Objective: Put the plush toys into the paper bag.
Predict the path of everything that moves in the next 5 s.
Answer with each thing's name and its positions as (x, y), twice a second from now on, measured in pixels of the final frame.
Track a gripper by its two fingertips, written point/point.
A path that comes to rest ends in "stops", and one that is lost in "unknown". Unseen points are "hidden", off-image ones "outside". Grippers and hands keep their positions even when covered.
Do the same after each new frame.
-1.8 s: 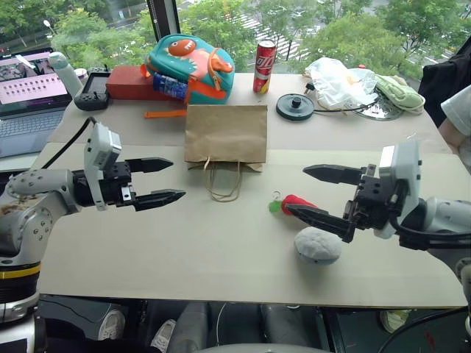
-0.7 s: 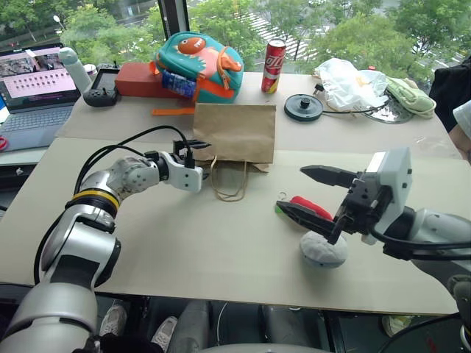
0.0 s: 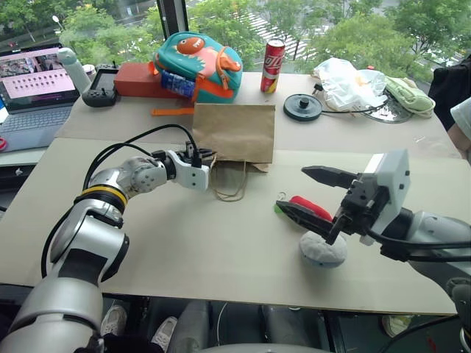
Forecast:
brown paper bag: (233, 137) (234, 137) (231, 140) (230, 143) (235, 143) (238, 145) (240, 147) (241, 150) (241, 147) stops
left gripper: (216, 152)/(216, 156) (215, 148)/(215, 151) (211, 138)/(211, 142) (210, 135)/(210, 139) (216, 140)/(216, 143) (219, 139)/(219, 142) (222, 129)/(222, 133) stops
right gripper: (301, 169)/(276, 201) (300, 169)/(275, 201) (301, 172)/(275, 199) (297, 175)/(270, 193) (263, 175)/(246, 182) (247, 160)/(237, 166) (242, 164)/(235, 169) (244, 170)/(238, 175) (264, 168)/(256, 171) (302, 185)/(286, 193) (303, 197)/(284, 213)

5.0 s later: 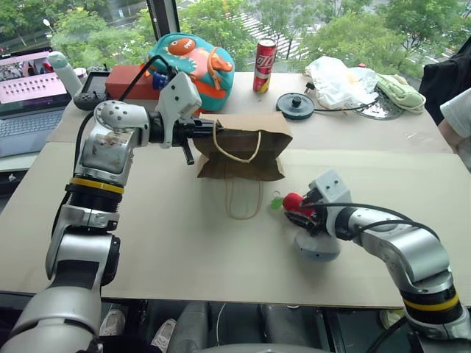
red carrot plush toy: (300, 207) (300, 206) (277, 190) (256, 169) (261, 149) hidden hidden (268, 150) (269, 152) stops
round grey-blue plush toy: (317, 245) (317, 245) (317, 245) (317, 245) (317, 245) (317, 245) (317, 245) (318, 246) (322, 247) (317, 226) (299, 212)
left gripper: (224, 126)/(224, 130) (224, 126)/(224, 130) (224, 127)/(224, 131) (225, 128)/(225, 132) (225, 129)/(225, 132) (226, 129)/(226, 132) (227, 129)/(227, 133) (228, 131)/(228, 135) (229, 131)/(229, 135) stops
right gripper: (303, 197)/(284, 213) (302, 197)/(295, 205) (280, 177)/(271, 187) (259, 156)/(249, 166) (262, 144)/(254, 149) (258, 138)/(245, 145) (270, 151)/(252, 161) (308, 205)/(287, 220) (319, 235)/(304, 250) (318, 215)/(304, 224) (304, 201)/(289, 206)

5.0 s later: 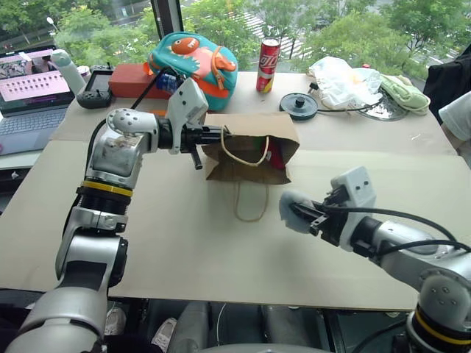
brown paper bag: (249, 147) (250, 146) (246, 143) (222, 146) (212, 148) (210, 149) (215, 149) (222, 150) (229, 156) (230, 156) (241, 157)
red carrot plush toy: (272, 152) (272, 151) (267, 146) hidden (241, 138) hidden hidden (245, 145) (253, 152) (255, 152) (270, 148)
round grey-blue plush toy: (299, 212) (261, 200) (254, 172) (249, 152) hidden hidden hidden hidden (224, 172) stops
left gripper: (232, 133)/(232, 137) (234, 135)/(234, 138) (235, 133)/(235, 136) (237, 133)/(237, 137) (238, 134)/(238, 137) (239, 134)/(239, 138) (239, 138)/(239, 142) (240, 143)/(240, 146) (241, 148)/(241, 152) (242, 149)/(242, 153) (249, 139)/(249, 143)
right gripper: (304, 201)/(289, 206) (266, 189)/(254, 192) (258, 163)/(248, 167) (250, 140)/(241, 142) (229, 141)/(222, 146) (223, 139)/(209, 150) (239, 152)/(221, 160) (259, 171)/(236, 176) (259, 189)/(244, 202) (259, 195)/(251, 203) (265, 177)/(262, 182)

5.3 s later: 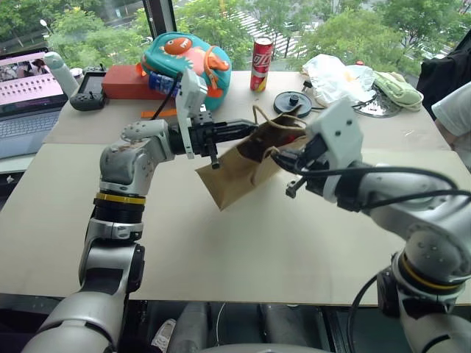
brown paper bag: (254, 158) (260, 183) (269, 181) (269, 181) (269, 181) (269, 180) (269, 179) (269, 178) (268, 177) (261, 173) (240, 185)
red carrot plush toy: (288, 143) hidden (285, 163) (285, 163) (285, 163) hidden hidden hidden hidden hidden hidden
left gripper: (258, 125)/(258, 129) (244, 145)/(244, 148) (238, 139)/(248, 156) (219, 136)/(229, 154) (214, 171)/(224, 193) (227, 172)/(238, 196) (240, 173)/(254, 199) (246, 178)/(255, 195) (246, 183)/(248, 186) (239, 178)/(240, 181) (210, 182)/(211, 186)
right gripper: (274, 150)/(271, 154) (255, 155)/(251, 158) (288, 149)/(261, 173) (311, 135)/(285, 168) (276, 227)/(274, 230) (267, 208)/(265, 211) (257, 190)/(254, 193) (251, 182)/(249, 185) (251, 181)/(249, 184) (268, 182)/(266, 185) (311, 176)/(310, 179)

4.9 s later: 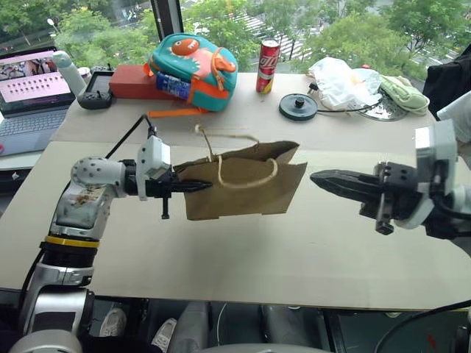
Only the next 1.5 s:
brown paper bag: (240, 182) (239, 197) (238, 213) (238, 225)
left gripper: (212, 182)/(213, 185) (202, 181)/(202, 191) (193, 179)/(192, 197) (180, 177)/(178, 201)
right gripper: (311, 175)/(309, 178) (313, 178)/(311, 181) (315, 180)/(314, 183) (317, 183)/(316, 186)

